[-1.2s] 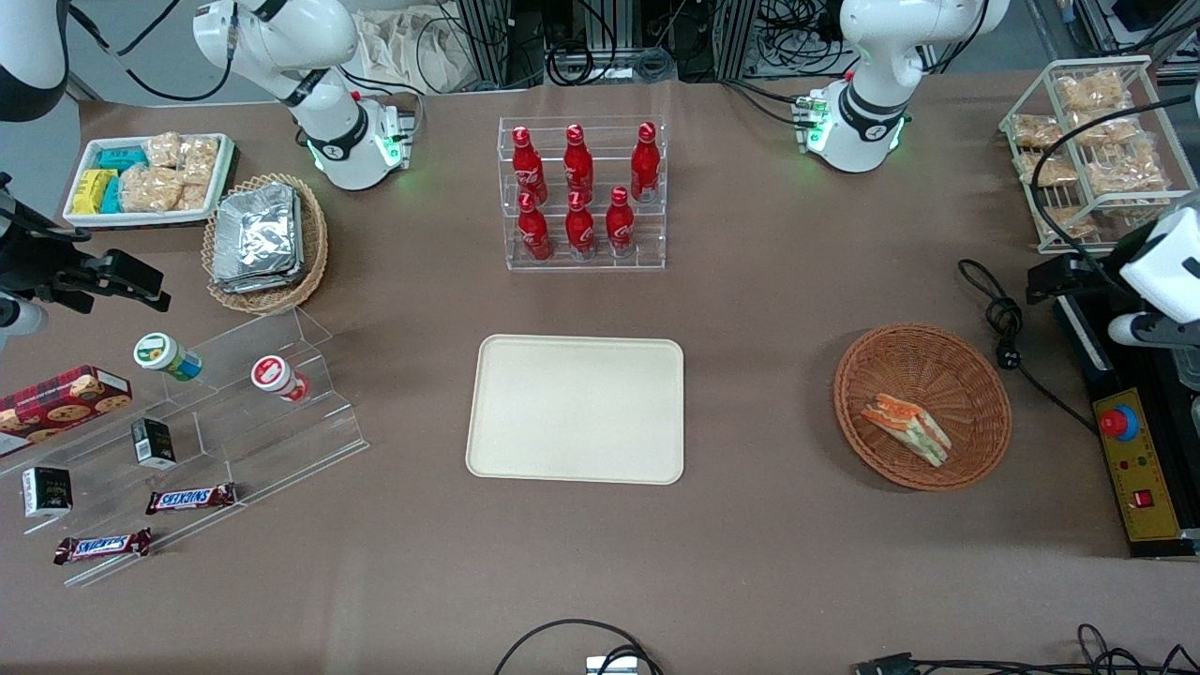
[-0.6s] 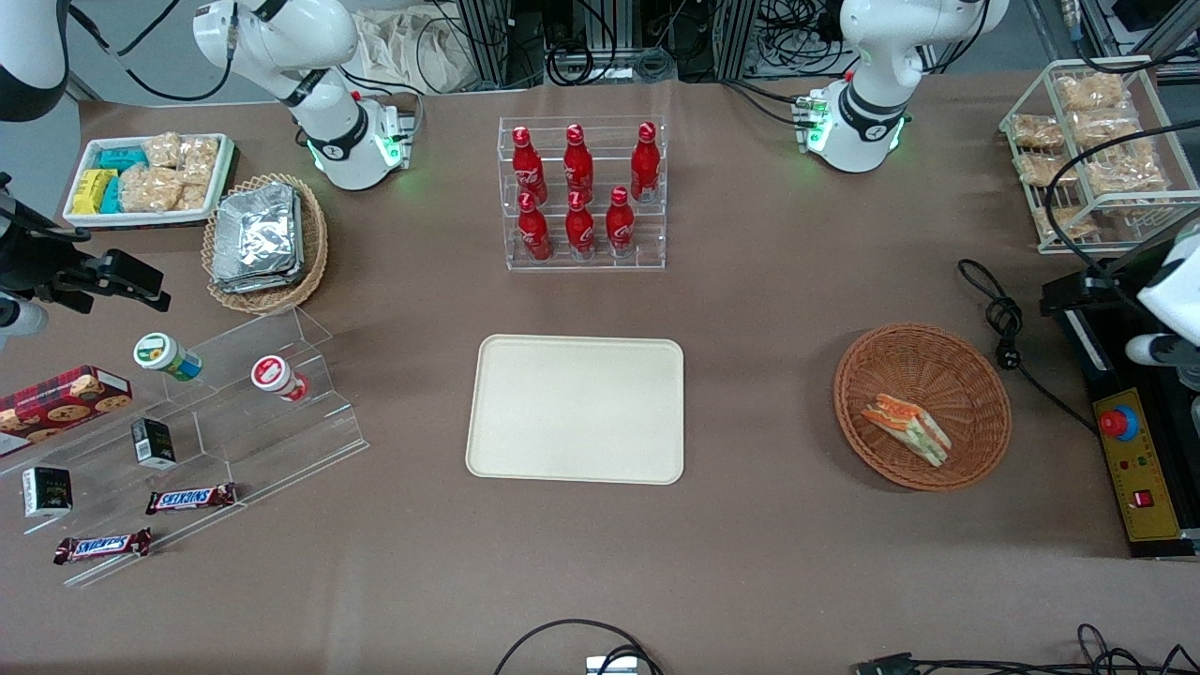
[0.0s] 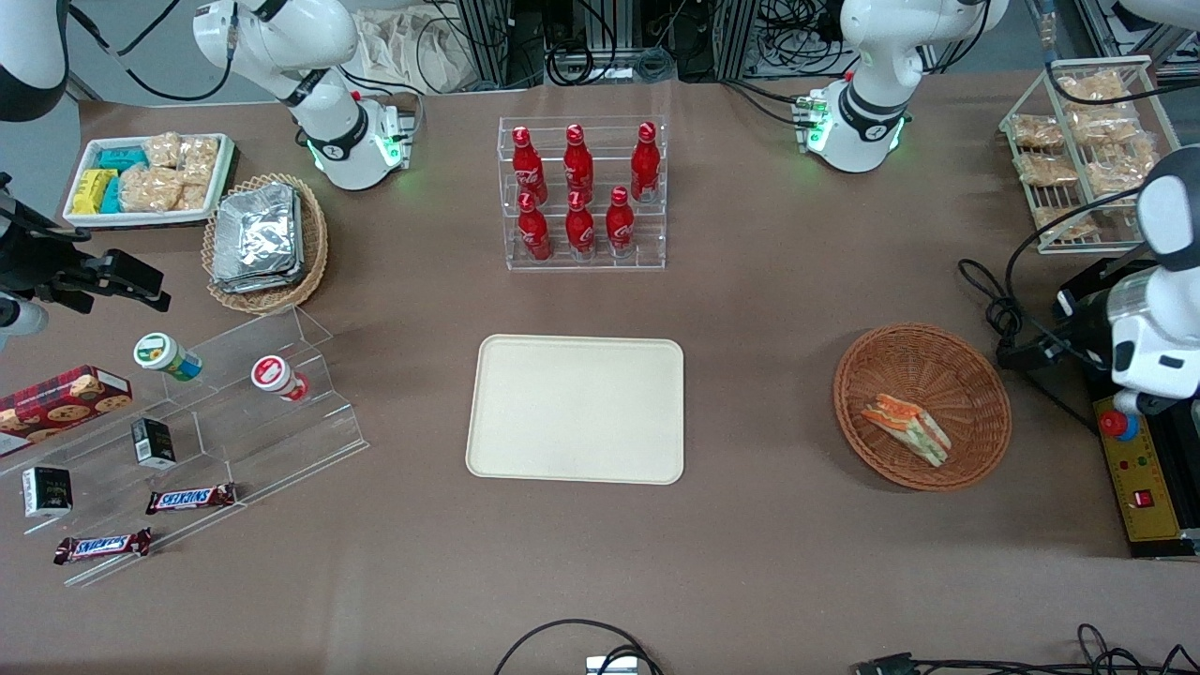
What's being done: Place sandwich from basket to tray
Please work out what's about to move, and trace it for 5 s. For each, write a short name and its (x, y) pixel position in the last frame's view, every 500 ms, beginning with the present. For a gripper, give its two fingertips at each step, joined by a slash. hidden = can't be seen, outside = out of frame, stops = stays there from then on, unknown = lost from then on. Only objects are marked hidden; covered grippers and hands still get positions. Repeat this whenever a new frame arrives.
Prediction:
wrapped sandwich: (907, 427) (907, 427) (907, 427) (909, 425) (914, 415) (920, 405) (833, 402) (722, 405) (660, 408) (647, 409) (647, 409)
right gripper: (998, 362)/(1007, 343) (962, 389)/(975, 369) (926, 417)/(944, 396) (900, 436)/(920, 414) (909, 424)/(926, 405) (918, 412)/(931, 395) (826, 404)/(844, 390) (713, 407)/(732, 398) (650, 412)/(670, 404) (646, 407)/(669, 399) (660, 397)/(687, 388)

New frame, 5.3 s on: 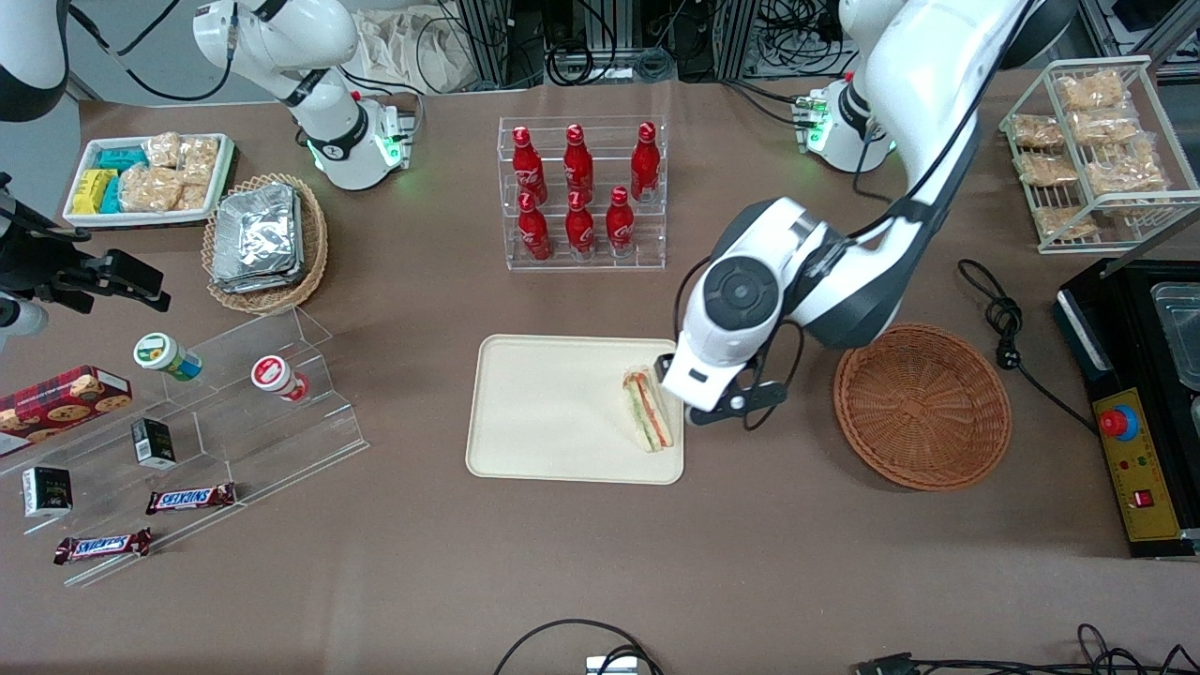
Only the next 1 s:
right gripper: (668, 392)/(698, 383) (772, 354)/(801, 344) (836, 330)/(864, 321)

